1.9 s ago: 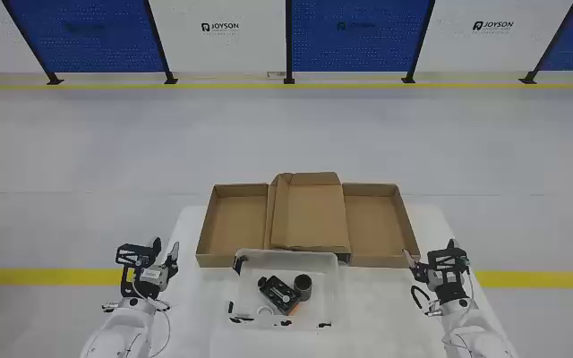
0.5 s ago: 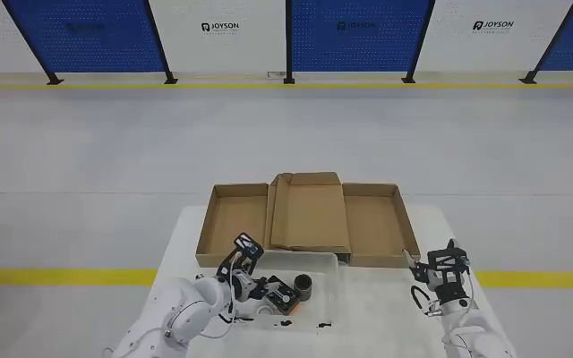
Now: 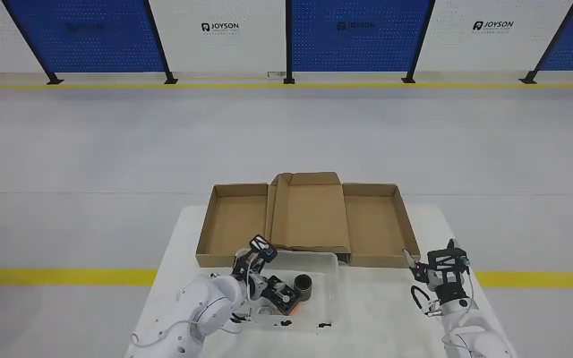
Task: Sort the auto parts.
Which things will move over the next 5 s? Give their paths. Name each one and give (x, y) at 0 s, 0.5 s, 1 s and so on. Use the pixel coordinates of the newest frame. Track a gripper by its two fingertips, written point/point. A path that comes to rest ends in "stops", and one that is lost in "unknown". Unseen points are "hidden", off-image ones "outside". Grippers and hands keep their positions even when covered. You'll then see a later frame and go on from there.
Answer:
small silver ring: (265, 313) (265, 313) (265, 313) (265, 313) (265, 313) (264, 317) (263, 321) (262, 322) (262, 322) (263, 328) (263, 328)
left gripper: (267, 279)/(273, 292) (265, 278)/(269, 293) (266, 277)/(268, 291) (268, 276)/(267, 289) (274, 279)/(276, 292) (281, 289)/(281, 309) (277, 290)/(283, 309) (273, 288)/(287, 303) (283, 297)/(288, 316) (276, 294)/(275, 316) (274, 292)/(281, 314)

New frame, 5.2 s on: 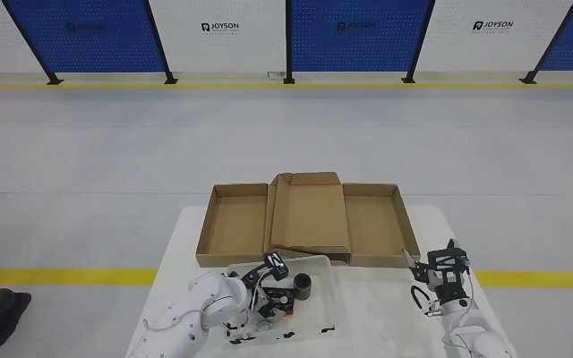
black and orange latch part: (273, 301) (284, 290) (275, 275) (258, 252) (239, 226) (244, 237) (246, 243) stops
small silver ring: (263, 328) (263, 328) (263, 328) (263, 328) (263, 328) (263, 328) (263, 328) (263, 328) (263, 328) (264, 327) (266, 317)
left gripper: (273, 292)/(283, 313) (278, 286)/(284, 304) (266, 274)/(275, 290) (251, 249)/(260, 265) (235, 222)/(244, 237) (246, 258)/(259, 276) (256, 290)/(271, 310) (260, 302)/(272, 323) (260, 308)/(269, 328) (263, 310)/(267, 329) (267, 309)/(267, 322)

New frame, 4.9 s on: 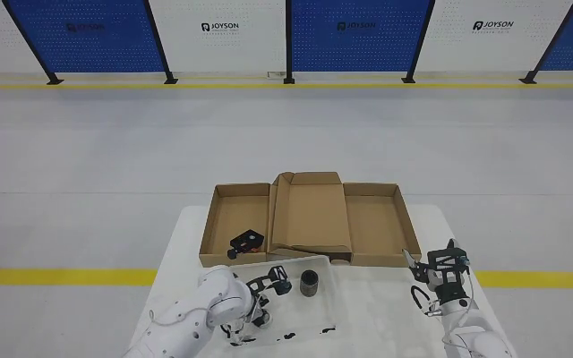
small silver ring: (264, 321) (266, 289) (240, 225) (250, 216) (264, 205) (263, 196) stops
left gripper: (266, 313)/(265, 326) (265, 281)/(265, 295) (238, 217)/(239, 232) (239, 206)/(247, 219) (249, 224)/(269, 239) (263, 264)/(284, 283) (261, 256)/(283, 277) (218, 225)/(243, 250) (179, 187)/(212, 219) (166, 181)/(199, 211) (166, 181)/(199, 211)
right gripper: (404, 250)/(451, 239) (404, 250)/(451, 239) (404, 250)/(451, 239) (404, 250)/(451, 239) (404, 250)/(451, 239) (404, 250)/(451, 239) (404, 250)/(451, 239) (400, 248)/(447, 236) (379, 244)/(428, 223) (356, 257)/(400, 231) (316, 269)/(346, 239)

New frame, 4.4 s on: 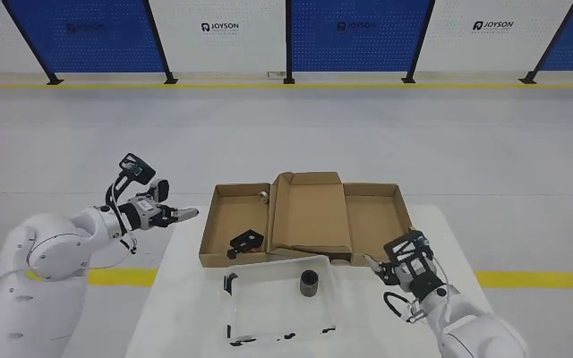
right gripper: (364, 255)/(411, 229) (324, 267)/(357, 237) (283, 278)/(303, 246) (277, 287)/(295, 255) (293, 290)/(316, 261) (295, 285)/(317, 260) (295, 287)/(316, 261) (298, 293)/(320, 264) (298, 291)/(313, 269) (299, 290)/(312, 274) (296, 289)/(308, 274)

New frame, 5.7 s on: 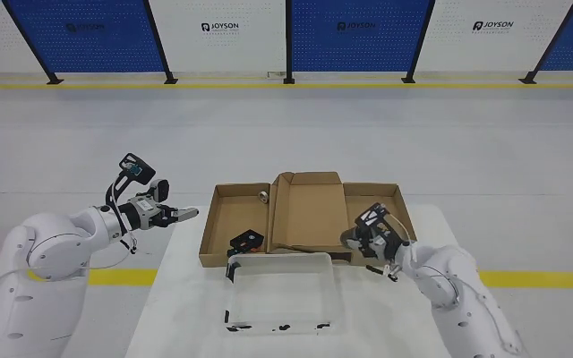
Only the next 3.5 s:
dark metal cylinder: (352, 238) (351, 232) (357, 228) (366, 228) (370, 234) (373, 239) stops
open cardboard box: (346, 218) (348, 219) (355, 217) stops
right gripper: (346, 243)/(357, 229) (342, 235)/(355, 223) (347, 235)/(362, 223) (355, 235)/(372, 222) (357, 234)/(379, 220) (362, 235)/(389, 219) (379, 244)/(416, 219) (378, 248)/(416, 222)

